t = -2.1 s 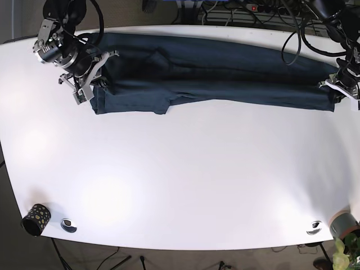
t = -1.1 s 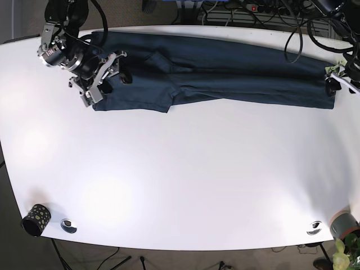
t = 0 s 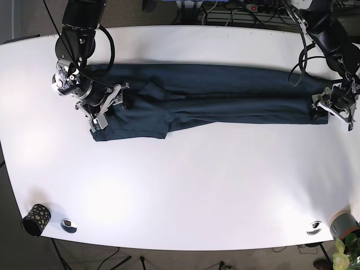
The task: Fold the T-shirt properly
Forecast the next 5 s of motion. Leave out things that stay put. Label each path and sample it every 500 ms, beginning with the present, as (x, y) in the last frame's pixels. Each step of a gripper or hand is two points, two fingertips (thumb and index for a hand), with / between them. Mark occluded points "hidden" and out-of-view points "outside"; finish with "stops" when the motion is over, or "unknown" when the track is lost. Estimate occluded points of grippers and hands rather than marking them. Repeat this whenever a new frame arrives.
dark blue T-shirt: (202, 98) (202, 98) (202, 98) (202, 98) (202, 98) (203, 99) (191, 100) (181, 100) (177, 101) stops
robot's left gripper: (331, 107)/(313, 110) (347, 90)/(329, 94) (343, 88)/(325, 93) (337, 91)/(320, 95) (328, 100)/(310, 102) (319, 99)/(317, 99) (294, 109)/(292, 108) (231, 111)/(229, 109) (218, 114)/(207, 106) (215, 114)/(205, 104) (289, 123)/(277, 119)
robot's right gripper: (126, 106)/(110, 111) (126, 106)/(110, 111) (126, 106)/(110, 110) (126, 106)/(110, 110) (126, 106)/(110, 110) (128, 106)/(112, 110) (129, 106)/(113, 110) (129, 106)/(113, 110) (129, 106)/(113, 111) (129, 106)/(113, 111) (142, 115)/(127, 121)

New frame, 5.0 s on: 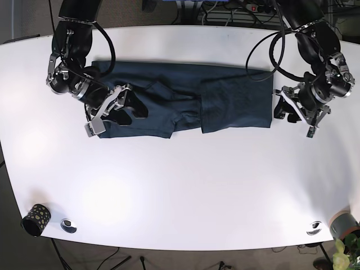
robot's left gripper: (289, 123)/(277, 119) (303, 116)/(299, 115) (302, 116)/(298, 115) (302, 115)/(298, 114) (302, 112)/(298, 111) (301, 113)/(297, 112) (284, 124)/(279, 122) (256, 133)/(246, 128) (249, 112)/(240, 106) (254, 111)/(245, 106) (261, 114)/(252, 108)
robot's right gripper: (142, 115)/(127, 121) (191, 86)/(177, 97) (202, 92)/(188, 101) (214, 93)/(200, 100) (208, 97)/(207, 97) (206, 89)/(205, 89) (198, 82)/(191, 86) (184, 93)/(168, 102) (106, 123)/(90, 125) (89, 116)/(77, 112) (108, 108)/(97, 106)

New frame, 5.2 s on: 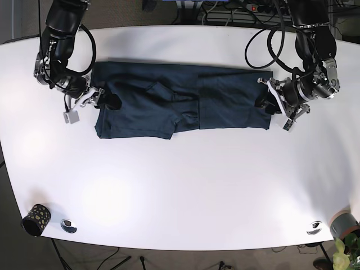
dark blue T-shirt: (176, 99) (178, 98) (158, 107) (161, 106) (163, 105) (167, 105) stops
robot's left gripper: (267, 112)/(258, 107) (263, 106)/(254, 102) (231, 111)/(223, 106) (195, 112)/(187, 107) (195, 112)/(187, 107) (197, 113)/(189, 109) (220, 125)/(212, 121) (255, 127)/(247, 123) (265, 127)/(256, 123) stops
robot's right gripper: (118, 107)/(106, 105) (124, 102)/(122, 102) (105, 117)/(104, 117) (139, 117)/(137, 118) (159, 118)/(152, 121) (180, 107)/(158, 123) (148, 107)/(125, 122) (148, 98)/(127, 108) (204, 76)/(186, 93) (161, 91)/(141, 105) (154, 91)/(134, 102)

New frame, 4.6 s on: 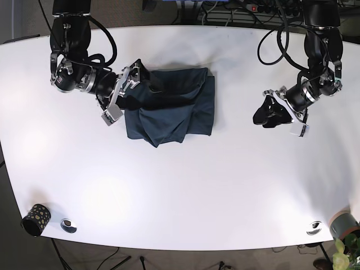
dark blue T-shirt: (168, 105) (170, 106) (172, 108) (173, 109) (173, 109) (178, 111) (189, 115) (200, 117) (224, 115) (231, 113) (234, 114)
robot's left gripper: (266, 127)/(257, 124) (265, 127)/(257, 123) (265, 124)/(257, 120) (258, 129)/(249, 123) (204, 122)/(195, 113) (197, 107)/(189, 99) (225, 130)/(217, 121) (244, 159)/(234, 151) (257, 162)/(236, 155) (255, 151)/(232, 144) (247, 122)/(227, 116)
robot's right gripper: (159, 90)/(138, 105) (159, 97)/(139, 107) (212, 111)/(192, 123) (185, 123)/(164, 135) (134, 140)/(126, 143) (139, 140)/(133, 142) (135, 125)/(130, 128) (149, 128)/(143, 132) (198, 87)/(194, 93) (201, 102)/(196, 107) (168, 109)/(162, 113)

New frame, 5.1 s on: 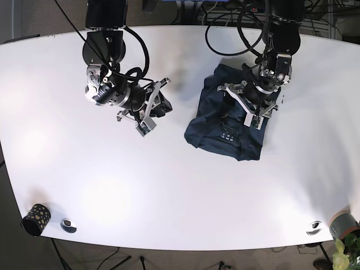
dark blue T-shirt: (234, 114) (280, 111) (323, 107) (351, 96) (356, 94) stops
robot's left gripper: (245, 122)/(225, 116) (268, 118)/(249, 112) (340, 102)/(322, 99) outside outside/(356, 124) (323, 139)/(301, 139) (271, 101)/(248, 99) (257, 58)/(233, 55) (264, 13)/(240, 12) outside outside
robot's right gripper: (166, 110)/(160, 114) (159, 111)/(153, 114) (152, 112)/(146, 116) (147, 111)/(141, 114) (143, 127)/(137, 131) (130, 137)/(124, 140) (112, 110)/(105, 112) (112, 73)/(105, 75) (103, 30)/(97, 31) outside/(104, 0) outside

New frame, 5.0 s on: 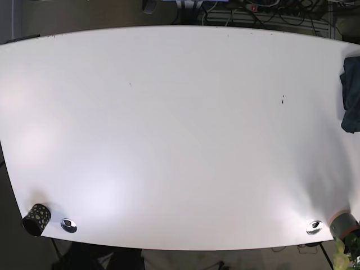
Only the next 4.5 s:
black T-shirt: hidden hidden hidden hidden hidden hidden hidden (17, 169) (129, 184) (178, 159)
hand on the right: outside outside outside outside outside outside outside (5, 231)/(2, 241) outside (94, 260)/(100, 264)
robot's left gripper: outside outside outside (231, 1)/outside (232, 1)/outside (234, 3)/(217, 0) (282, 15)/(265, 13) outside outside outside
robot's right gripper: outside (125, 4)/(120, 4) (131, 16)/(126, 17) (137, 27)/(132, 28) (142, 20)/(137, 21) (143, 7)/(138, 8) (140, 6)/(136, 7) (142, 7)/(137, 8) (137, 3)/(133, 3) outside

